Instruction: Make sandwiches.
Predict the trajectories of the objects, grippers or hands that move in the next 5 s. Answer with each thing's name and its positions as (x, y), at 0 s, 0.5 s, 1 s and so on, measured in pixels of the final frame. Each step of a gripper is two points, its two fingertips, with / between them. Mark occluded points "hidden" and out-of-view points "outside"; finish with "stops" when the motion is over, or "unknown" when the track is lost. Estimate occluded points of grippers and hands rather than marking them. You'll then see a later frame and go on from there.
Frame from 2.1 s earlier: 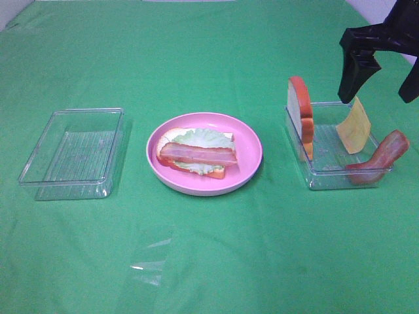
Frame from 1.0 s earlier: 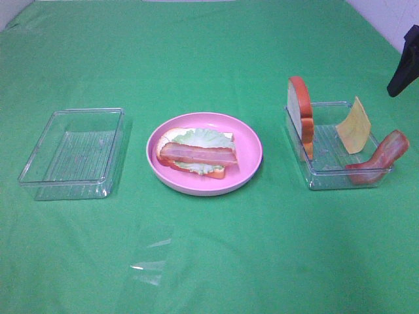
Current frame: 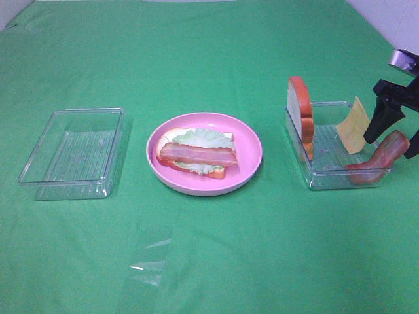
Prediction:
bacon strip: (382, 159) (381, 161) (380, 159) (335, 130) (291, 102) (243, 76) (171, 92) (165, 95) (178, 137) (189, 143) (199, 147)
black robot gripper: (369, 142)/(409, 158) (389, 156)/(395, 154) (389, 152)/(395, 150) (342, 123)/(349, 121) (296, 93)/(303, 91) (247, 67)/(253, 66) (167, 88)/(173, 85) (159, 93)/(165, 91) (185, 136)/(191, 133) (205, 143)/(211, 141) (185, 133)/(236, 123)

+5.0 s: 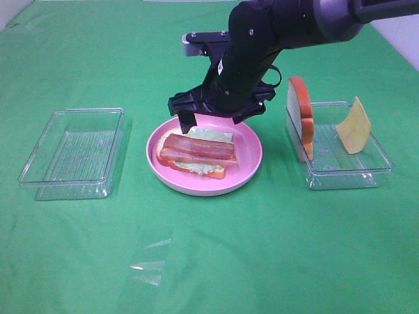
yellow cheese slice: (354, 127) (354, 127) (354, 127) (354, 127) (354, 127) (354, 127) (354, 127) (355, 127) (361, 105) (345, 64) (314, 30)
black robot gripper: (185, 133)/(236, 123) (198, 63)/(257, 49) (313, 38)/(378, 27) (368, 36)/(417, 28) (350, 87)/(402, 85) (337, 116)/(388, 116) (352, 120)/(371, 118) (358, 121)/(366, 118) (365, 99)/(372, 96) (350, 56)/(357, 52) (319, 18)/(325, 15)

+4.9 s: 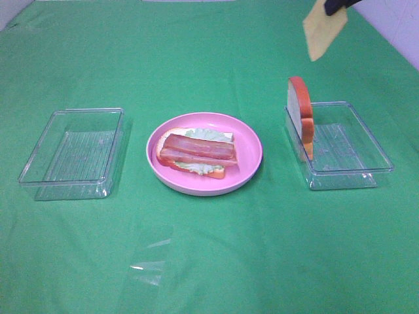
yellow cheese slice: (324, 27) (251, 47) (189, 70) (192, 105) (196, 141) (198, 142) stops
black robot gripper: (329, 15)/(335, 12) (255, 39)/(262, 36) (191, 65)/(198, 61) (191, 99)/(199, 96) (191, 134)/(200, 130) (187, 103)/(220, 93) (210, 73)/(260, 57) (252, 65)/(304, 51) (280, 72)/(333, 63) (278, 114)/(322, 105) (297, 109)/(315, 102)

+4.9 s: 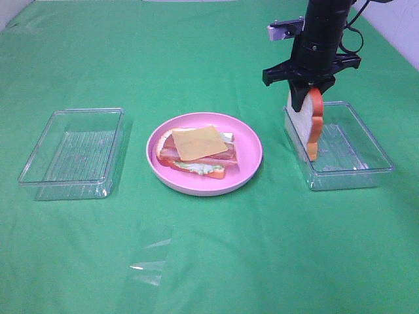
white bread slice: (306, 120) (310, 101) (306, 56) (261, 69) (208, 101) (184, 123) (193, 126) (200, 130) (207, 136) stops
black robot gripper: (297, 111)/(314, 105) (303, 92)/(320, 84) (301, 45)/(319, 37) (258, 56)/(276, 51) (207, 87)/(225, 85) (184, 110)/(201, 107) (189, 112)/(213, 109) (189, 107)/(236, 105) (238, 57)/(284, 49) (286, 14)/(336, 4) (356, 52)/(418, 39)

